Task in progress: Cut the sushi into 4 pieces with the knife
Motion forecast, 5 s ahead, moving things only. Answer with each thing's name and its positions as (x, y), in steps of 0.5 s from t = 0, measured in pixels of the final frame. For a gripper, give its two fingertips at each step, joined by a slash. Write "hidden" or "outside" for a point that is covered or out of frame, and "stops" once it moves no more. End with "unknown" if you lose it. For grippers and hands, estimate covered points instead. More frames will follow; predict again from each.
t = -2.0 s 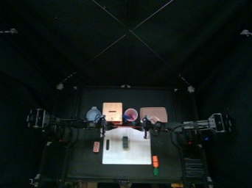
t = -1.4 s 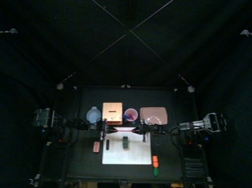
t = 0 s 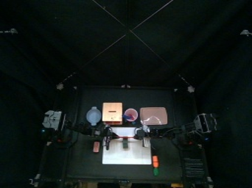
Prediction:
green sushi piece: (126, 139) (126, 139) (126, 139) (125, 139) (125, 140) (125, 141) (125, 141) (125, 140) (125, 138) (125, 138) (124, 134)

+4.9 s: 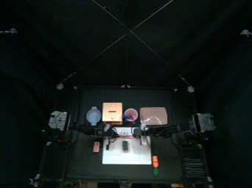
red knife: (125, 137) (126, 140) (126, 141) (126, 142) (126, 143) (125, 144) (125, 143) (125, 141) (126, 141) (126, 145) (126, 147)
green sushi piece: (125, 143) (125, 143) (125, 143) (125, 143) (125, 143) (125, 141) (125, 138) stops
left gripper: (119, 135)/(119, 137) (120, 139)/(120, 140) (119, 140)/(119, 141) (119, 141)/(119, 142) (119, 143)/(119, 144) (119, 143)/(119, 144) (120, 142)/(120, 143) (120, 140)/(120, 141) (119, 140)/(119, 142) (119, 144)/(119, 145) (119, 146)/(119, 147)
right gripper: (132, 135)/(132, 137) (133, 139)/(133, 140) (133, 140)/(133, 141) (133, 141)/(133, 142) (133, 142)/(133, 143) (132, 143)/(132, 144) (132, 142)/(132, 143) (132, 140)/(132, 141) (133, 140)/(133, 141) (133, 144)/(133, 145) (133, 145)/(133, 147)

